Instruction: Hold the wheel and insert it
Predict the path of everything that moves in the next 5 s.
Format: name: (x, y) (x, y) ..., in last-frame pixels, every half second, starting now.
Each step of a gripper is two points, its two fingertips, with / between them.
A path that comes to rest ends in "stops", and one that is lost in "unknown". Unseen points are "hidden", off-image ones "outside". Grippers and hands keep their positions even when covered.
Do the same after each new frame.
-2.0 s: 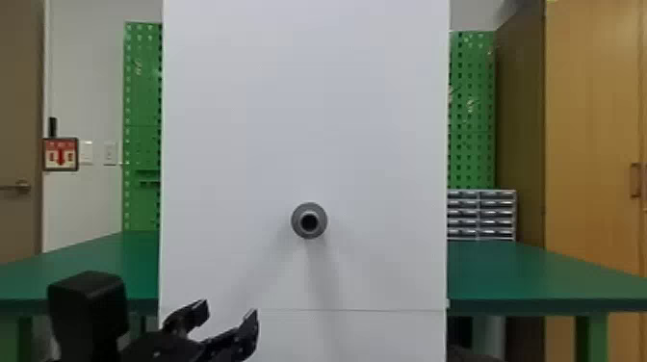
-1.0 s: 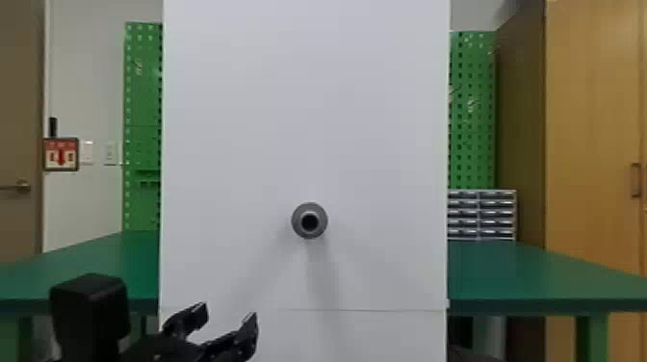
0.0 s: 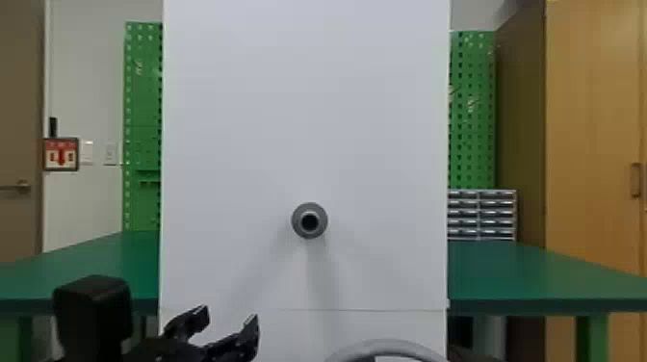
gray five-spoke wheel: (389, 360) (403, 360) (410, 345) (414, 302) (419, 267) (416, 244) (413, 234) (410, 232) (407, 232) (382, 225) (352, 221)
robot's left gripper: (217, 304)/(261, 311) (219, 304)/(262, 311) (220, 304)/(264, 311) (223, 305)/(267, 313) (229, 304)/(272, 313) (231, 304)/(275, 312) (232, 303)/(276, 311) (233, 302)/(277, 311) (233, 303)/(277, 311) stops
robot's right gripper: outside outside (490, 340)/(498, 340) (493, 295)/(502, 295) (501, 262)/(510, 262) (495, 237)/(503, 237) (492, 228)/(500, 228) (493, 227)/(501, 227) (486, 227)/(494, 227) (462, 221)/(470, 221) (432, 216)/(440, 215)

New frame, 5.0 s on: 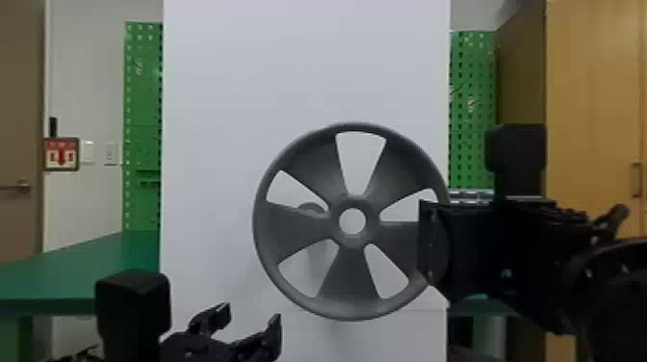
gray five-spoke wheel: (352, 221) (330, 225) (315, 224) (310, 221) (311, 221) (310, 221) stops
robot's right gripper: (432, 216)/(440, 215) (411, 219)/(418, 219) (395, 216)/(402, 215) (393, 214)/(400, 214) (395, 214)/(402, 213) (393, 214)/(400, 214) (392, 214)/(399, 214) (392, 213)/(399, 213) (387, 217)/(394, 216) (385, 216)/(392, 215) (382, 214)/(389, 214)

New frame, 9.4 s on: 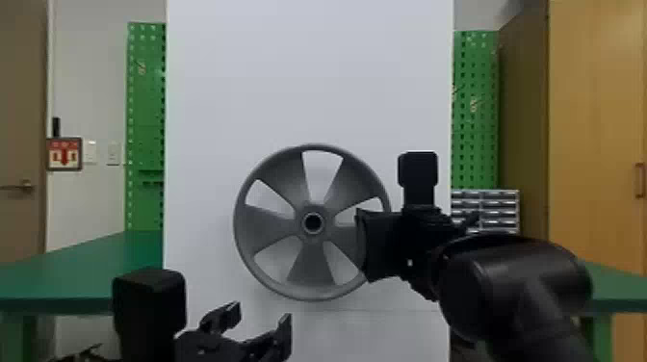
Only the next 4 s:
robot's left gripper: (248, 301)/(292, 311) (249, 301)/(293, 311) (249, 302)/(293, 312) (248, 302)/(292, 312) (247, 303)/(291, 313) (245, 304)/(289, 313) (240, 302)/(284, 311) (226, 302)/(270, 309) (215, 307)/(259, 314)
robot's right gripper: (384, 220)/(390, 220) (384, 220)/(391, 219) (369, 220)/(406, 220) (359, 223)/(415, 223) (355, 220)/(412, 221) (347, 229)/(408, 230) (377, 271)/(442, 269) (408, 347)/(479, 345) outside

